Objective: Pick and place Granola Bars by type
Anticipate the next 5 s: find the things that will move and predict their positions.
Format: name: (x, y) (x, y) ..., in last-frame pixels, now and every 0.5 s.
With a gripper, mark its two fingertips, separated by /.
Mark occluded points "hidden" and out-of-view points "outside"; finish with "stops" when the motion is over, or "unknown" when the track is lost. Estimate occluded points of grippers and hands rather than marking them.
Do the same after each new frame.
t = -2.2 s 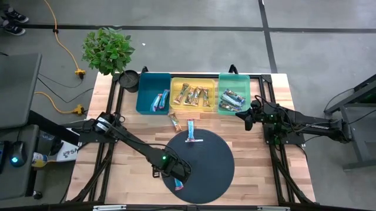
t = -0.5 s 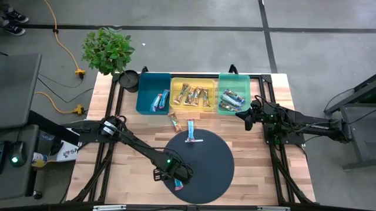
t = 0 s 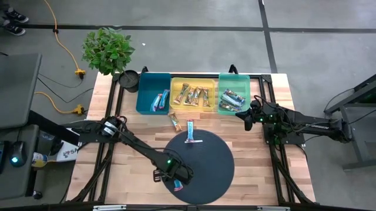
blue granola bar: (177, 180) (176, 179) (177, 179) hidden hidden hidden (156, 99) (153, 96) (149, 94) (147, 97) (146, 100)
robot's left gripper: (172, 178)/(179, 177) (174, 177)/(178, 176) (175, 176)/(178, 176) (176, 166)/(179, 166) (186, 137)/(189, 138) (182, 104)/(185, 105) (171, 78)/(174, 78) (159, 84)/(161, 85) (149, 91)/(151, 91) (147, 95)/(150, 96) (154, 91)/(158, 92)

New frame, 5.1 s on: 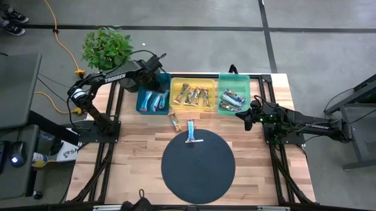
robot's left gripper: (157, 90)/(161, 91) (176, 112)/(180, 113) (173, 119)/(178, 119) (175, 127)/(180, 126) (175, 121)/(180, 120) (174, 121)/(181, 120) (169, 120)/(179, 116) (172, 122)/(181, 118) (171, 126)/(180, 122) (171, 126)/(179, 123) (172, 126)/(177, 124)

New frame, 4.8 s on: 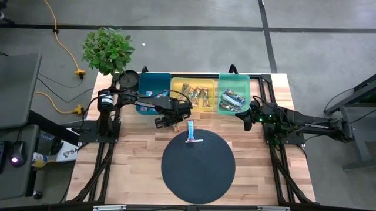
gold granola bar: (174, 122) (173, 122) (173, 123) (174, 123) (175, 123) (176, 121) (177, 119) (179, 117) (186, 112) (197, 108) (199, 99)
robot's left gripper: (172, 126)/(178, 123) (172, 126)/(177, 124) (172, 126)/(177, 124) (173, 124)/(179, 123) (173, 122)/(179, 121) (174, 124)/(180, 124) (176, 124)/(178, 124) (179, 120)/(181, 120) (184, 113)/(187, 113) (201, 109)/(202, 110) (201, 103)/(202, 105)

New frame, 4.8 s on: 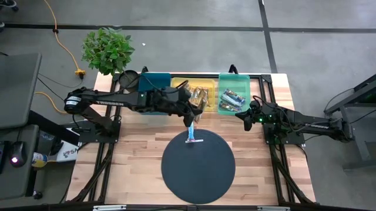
gold granola bar: (200, 110) (197, 82) (191, 77) (190, 87) (190, 91) (190, 92) (189, 94) stops
robot's left gripper: (201, 110)/(202, 111) (201, 83)/(203, 84) (193, 74)/(195, 73) (186, 87)/(188, 87) (188, 93)/(190, 93) (187, 92)/(189, 93) (187, 96)/(192, 97) (186, 91)/(192, 92) (184, 107)/(190, 109) (188, 122)/(194, 122) (188, 127)/(195, 127)

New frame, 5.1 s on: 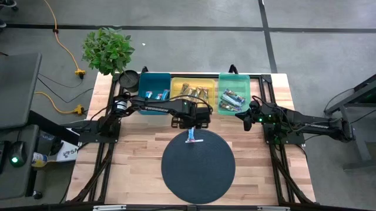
robot's left gripper: (189, 127)/(196, 128) (192, 125)/(199, 126) (188, 123)/(196, 124) (189, 125)/(196, 126) (188, 125)/(195, 125) (188, 122)/(195, 123) (187, 124)/(194, 124) (188, 126)/(195, 127) (188, 126)/(194, 127) (188, 126)/(192, 127) (196, 122)/(200, 123)

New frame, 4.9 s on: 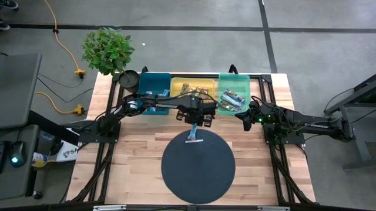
blue granola bar: (194, 129) (212, 132) (229, 119) (213, 76) (173, 76) (156, 88) (156, 96) (153, 98) stops
robot's left gripper: (193, 123)/(197, 124) (216, 126)/(219, 128) (238, 121)/(238, 122) (224, 64)/(225, 65) (170, 62)/(173, 64) (152, 81)/(157, 81) (151, 88)/(155, 88) (151, 91)/(155, 92) (154, 94)/(158, 95) (156, 93)/(165, 95) (174, 91)/(179, 97)

